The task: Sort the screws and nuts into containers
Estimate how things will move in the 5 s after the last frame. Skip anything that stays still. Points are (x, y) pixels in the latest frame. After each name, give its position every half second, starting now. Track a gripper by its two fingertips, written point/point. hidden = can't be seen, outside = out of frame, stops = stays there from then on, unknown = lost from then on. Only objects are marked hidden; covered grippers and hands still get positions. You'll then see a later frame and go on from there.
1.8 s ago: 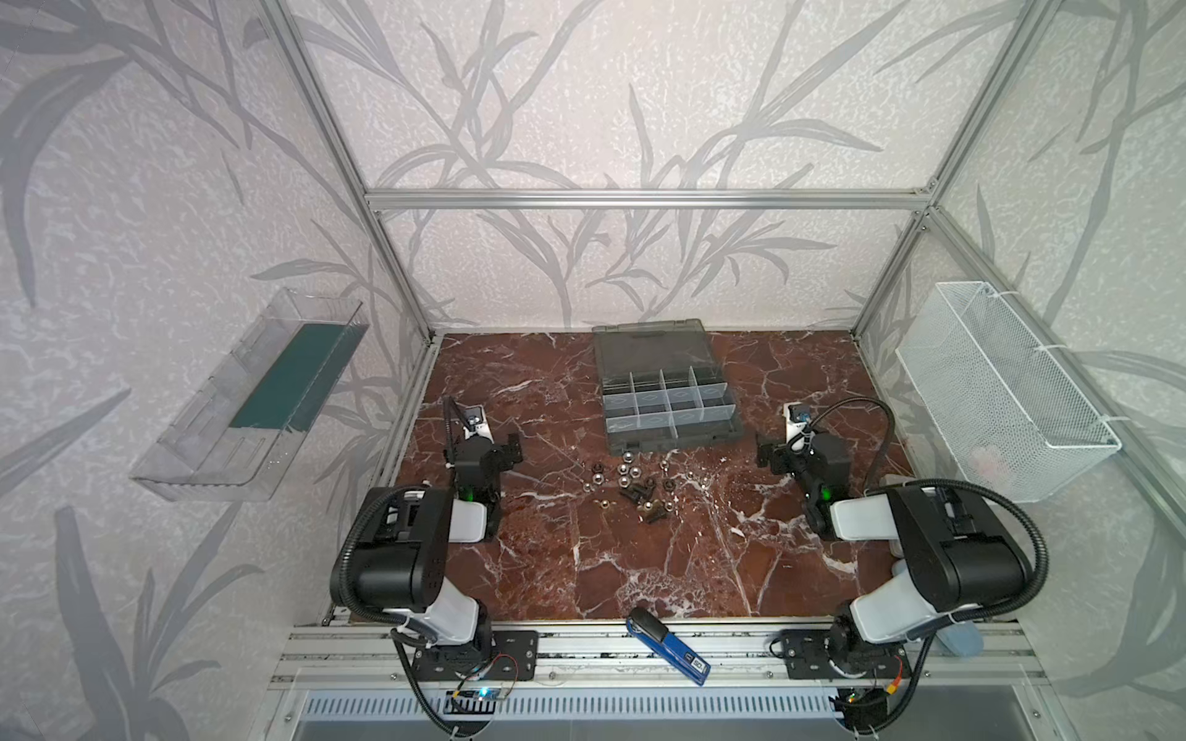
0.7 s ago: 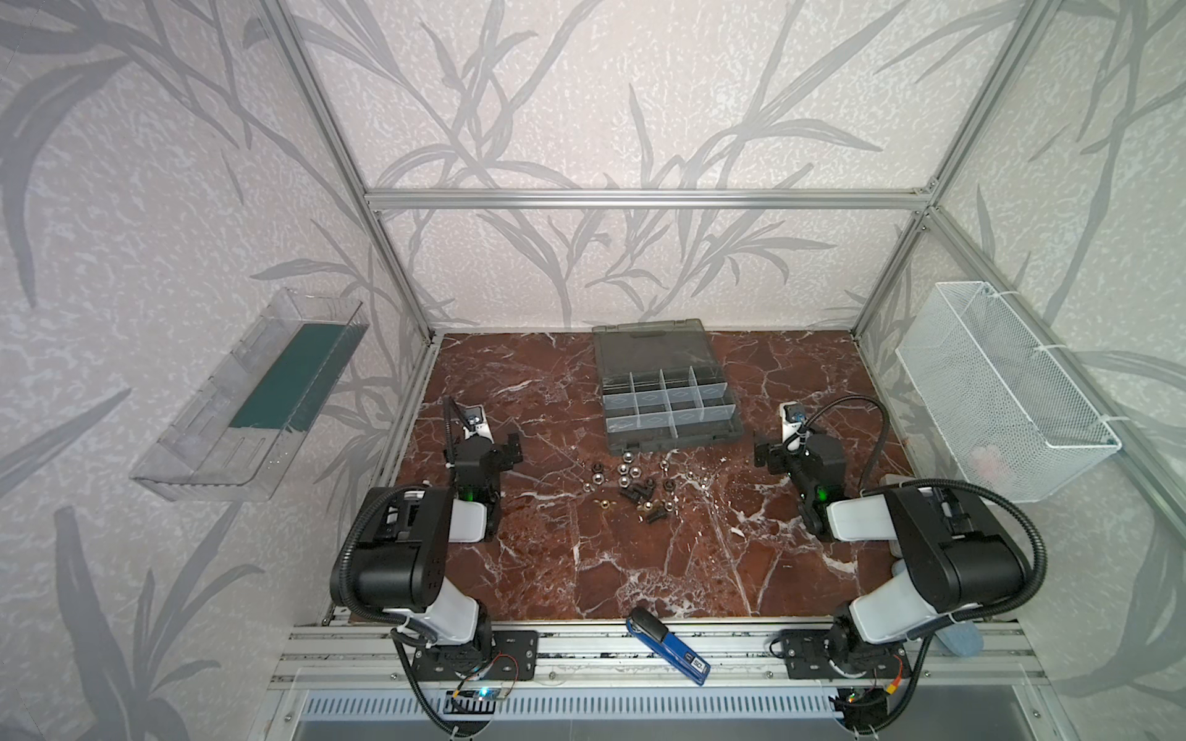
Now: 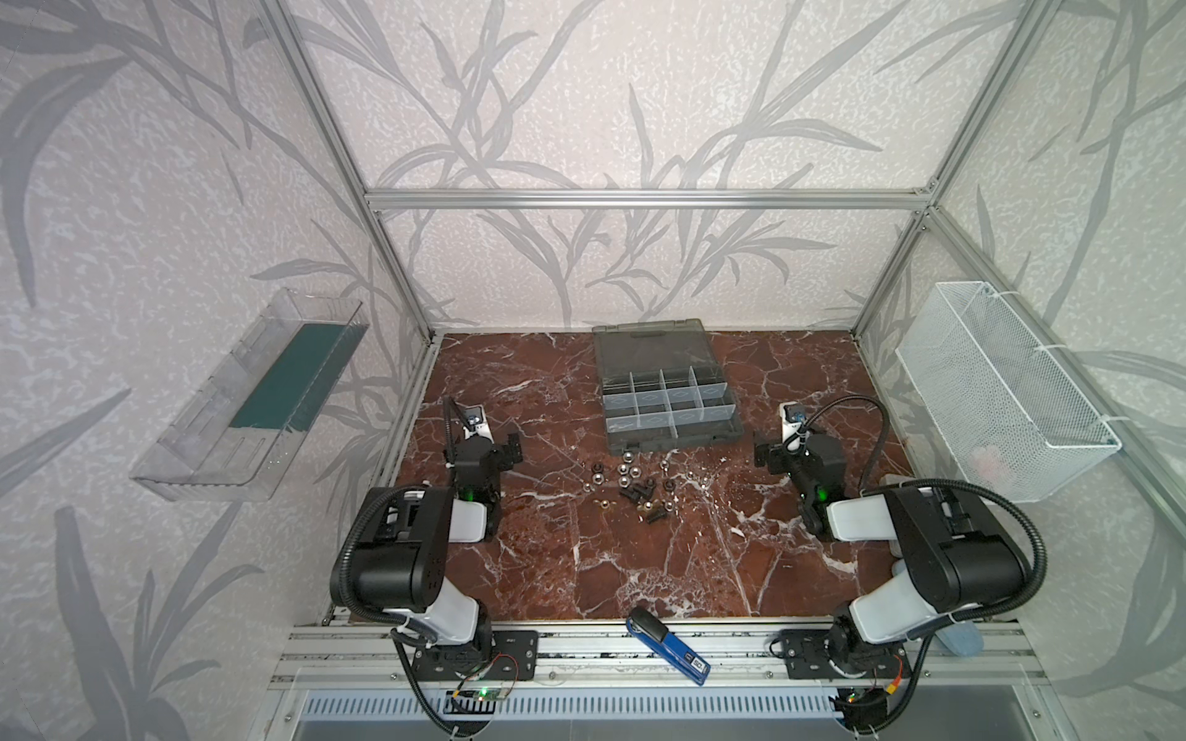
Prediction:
robot's left gripper: (461, 436)/(506, 428) (452, 404)/(501, 394) (483, 430)/(525, 413) (517, 458)/(549, 433) (534, 462)/(561, 435) stops
robot's right gripper: (756, 432)/(800, 424) (762, 417)/(807, 410) (702, 432)/(735, 410) (644, 497)/(660, 459) (608, 522)/(617, 486) (608, 519)/(615, 497) (609, 516)/(615, 499) (607, 516)/(612, 500) (609, 512)/(612, 500) stops

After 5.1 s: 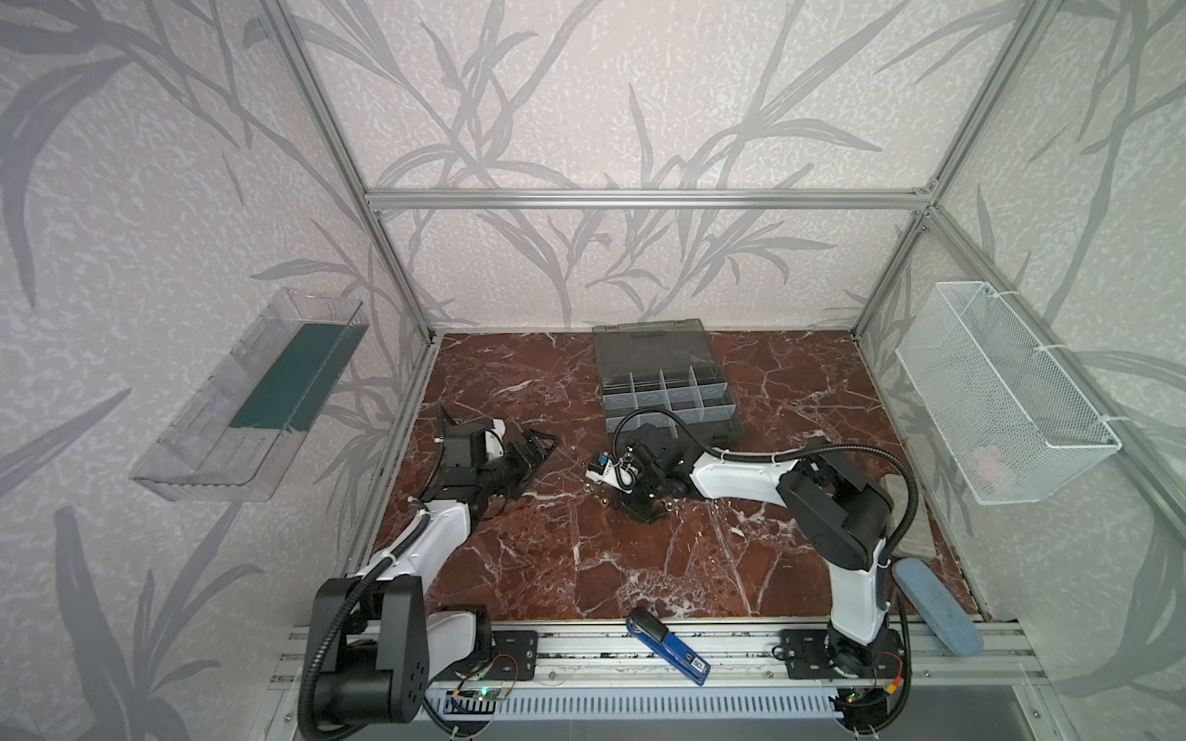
robot's right gripper: (611, 506)/(612, 504) (633, 416)/(634, 414) (633, 397)/(634, 396) (629, 400)/(630, 399) (626, 411)/(630, 408) (624, 414)/(637, 401) (656, 435)/(673, 422) (672, 509)/(690, 498) (657, 501)/(669, 486) (653, 512)/(661, 497) (649, 515)/(655, 501)

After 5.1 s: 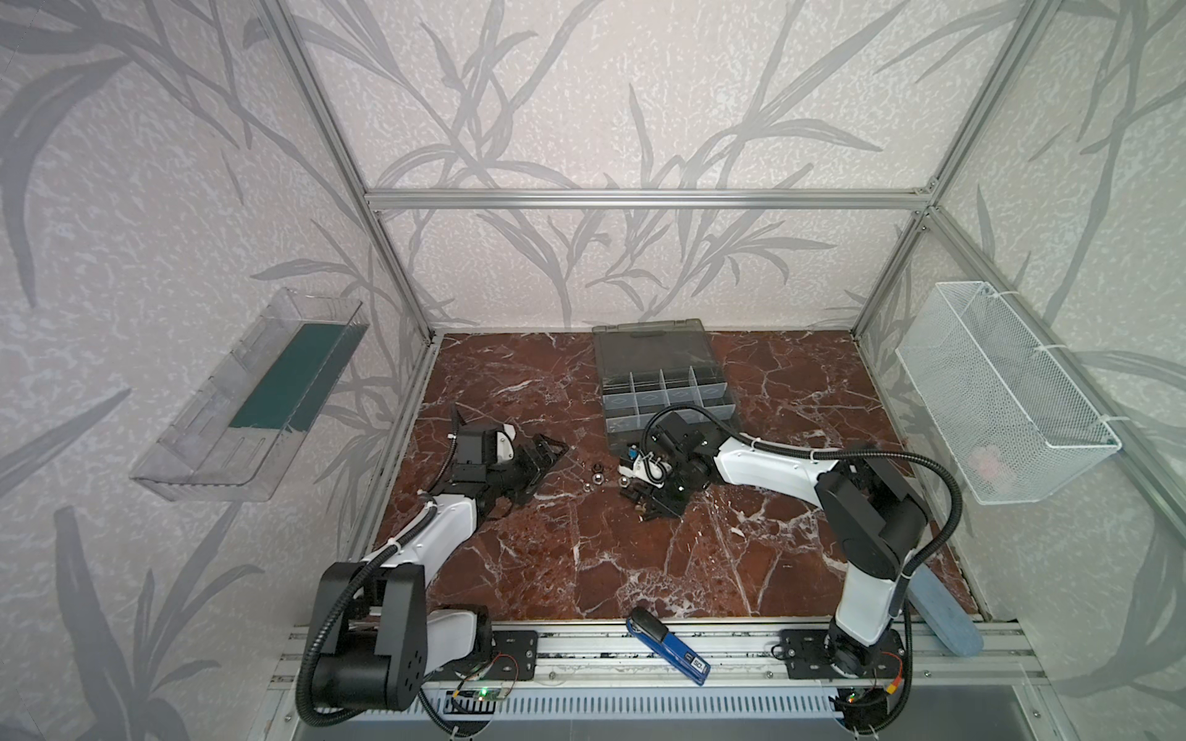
brass wing nut: (645, 509) (645, 509) (645, 509) (645, 509) (645, 509) (645, 509) (643, 508) (634, 482) hidden hidden hidden
robot's right gripper: (648, 514)/(654, 502) (648, 523)/(653, 510) (651, 528)/(658, 512) (652, 513)/(659, 500) (650, 515)/(656, 504) (648, 513)/(652, 505) (649, 513)/(650, 511) (638, 478)/(639, 477) (624, 410)/(625, 409) (624, 412)/(625, 411) (620, 414)/(632, 403)

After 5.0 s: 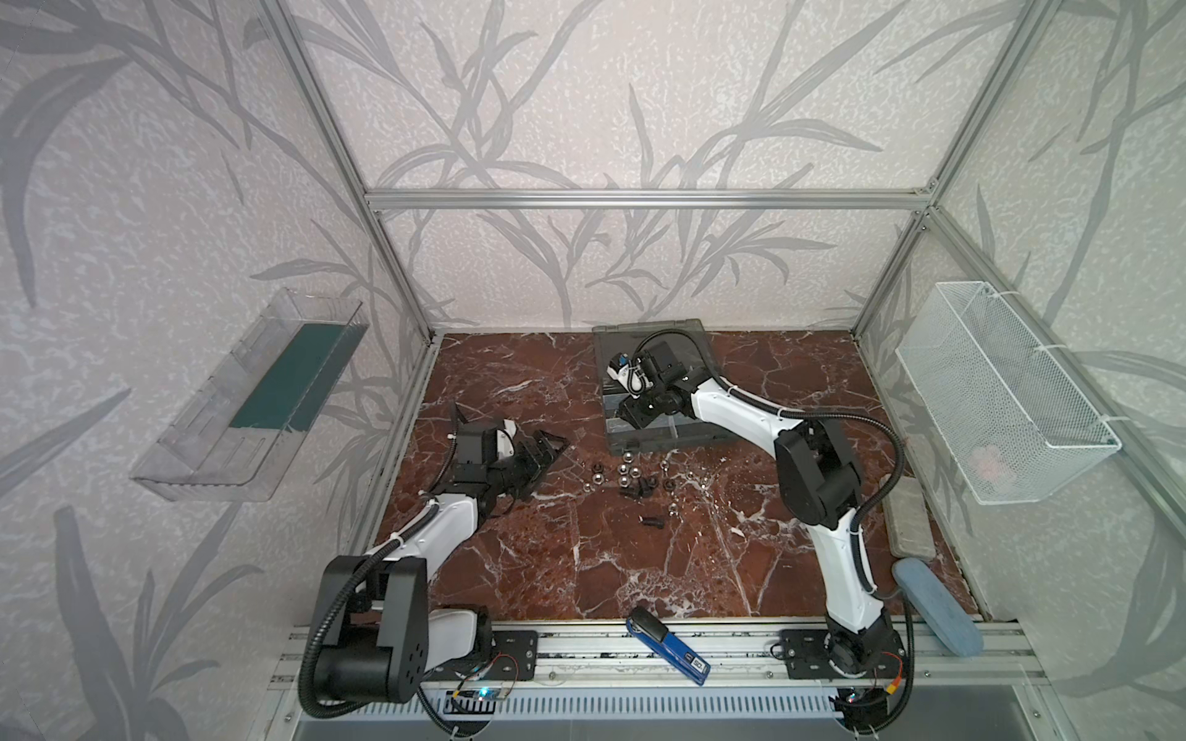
robot's right gripper: (620, 414)/(632, 404) (641, 418)/(657, 403) (680, 497)/(701, 483) (679, 509)/(703, 498) (676, 502)/(701, 497) (672, 503)/(689, 500) (667, 502)/(679, 501) (669, 501)/(675, 501) (663, 487)/(665, 486) (647, 390)/(649, 389) (645, 398)/(647, 397)

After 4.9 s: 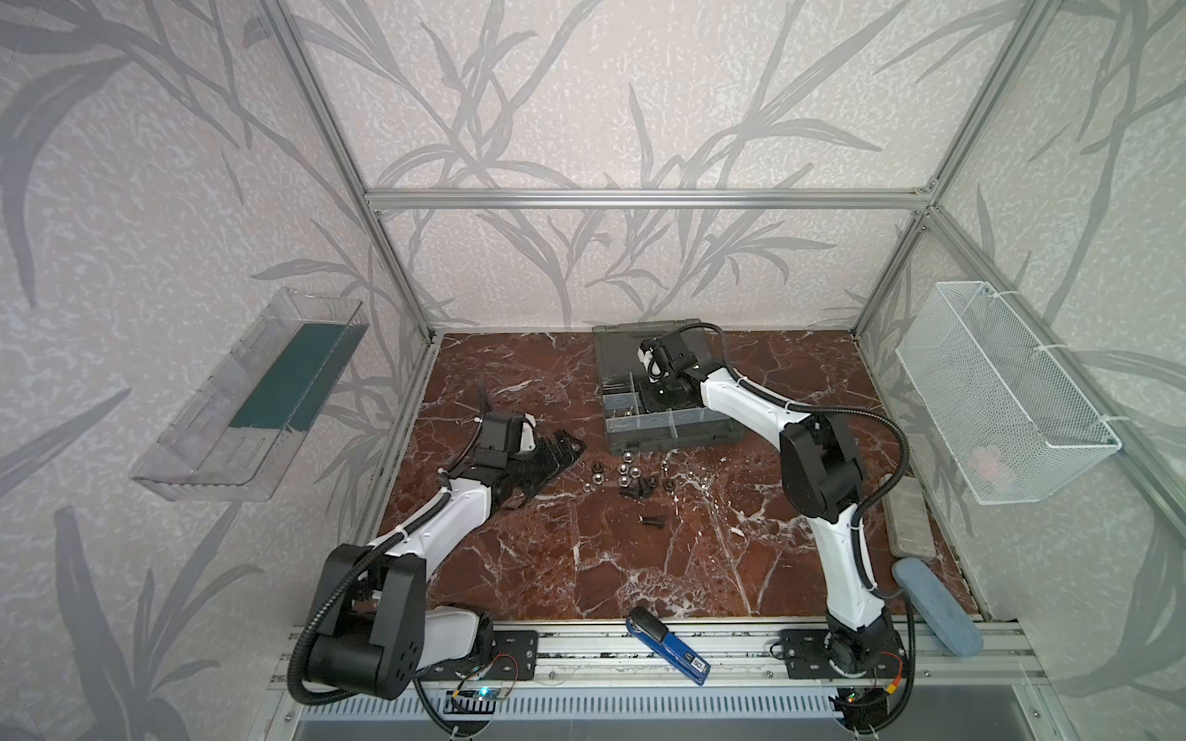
robot's right gripper: (645, 398)/(647, 398) (640, 399)/(658, 393) (668, 412)/(689, 406) (660, 466)/(681, 461) (656, 459)/(675, 456) (655, 459)/(670, 457) (658, 456)/(664, 455) (663, 459)/(665, 459) (657, 389)/(659, 388) stops

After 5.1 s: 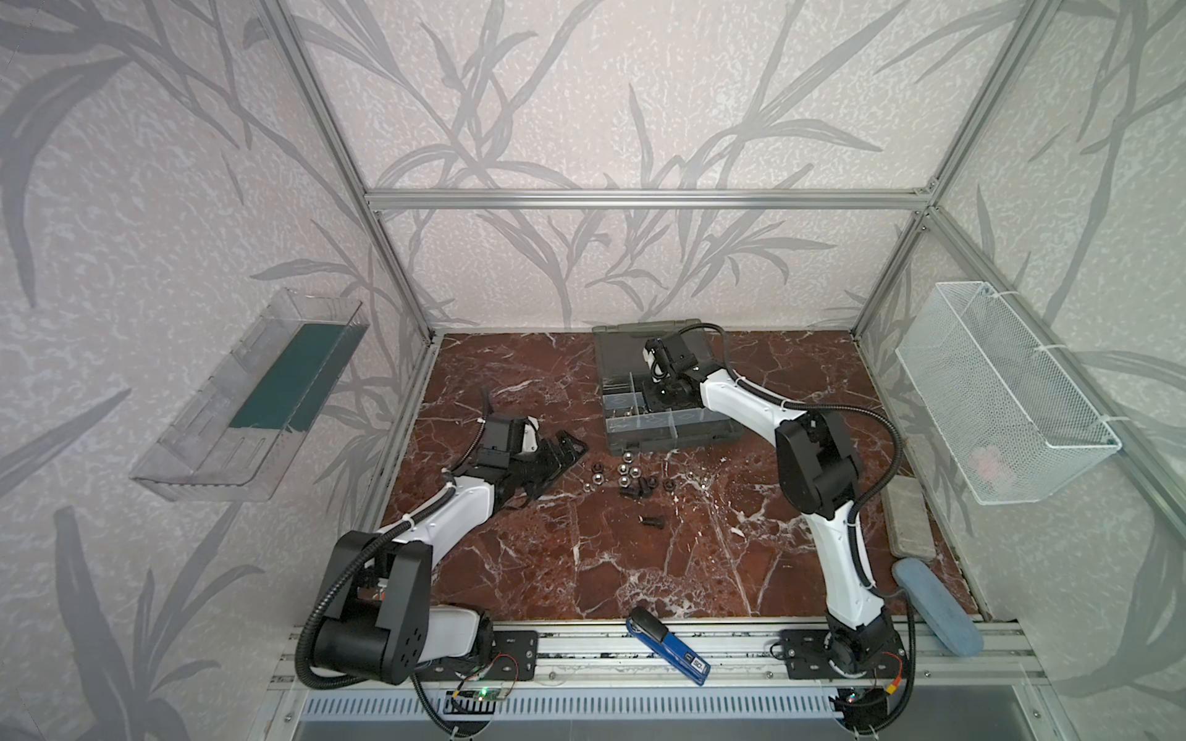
robot's right gripper: (652, 396)/(653, 395) (644, 398)/(663, 393) (684, 428)/(706, 421) (706, 484)/(725, 481) (701, 486)/(718, 486) (698, 485)/(714, 486) (702, 483)/(711, 483) (704, 481)/(709, 481) (710, 482)/(712, 482) (693, 404)/(695, 404) (662, 403)/(664, 403)

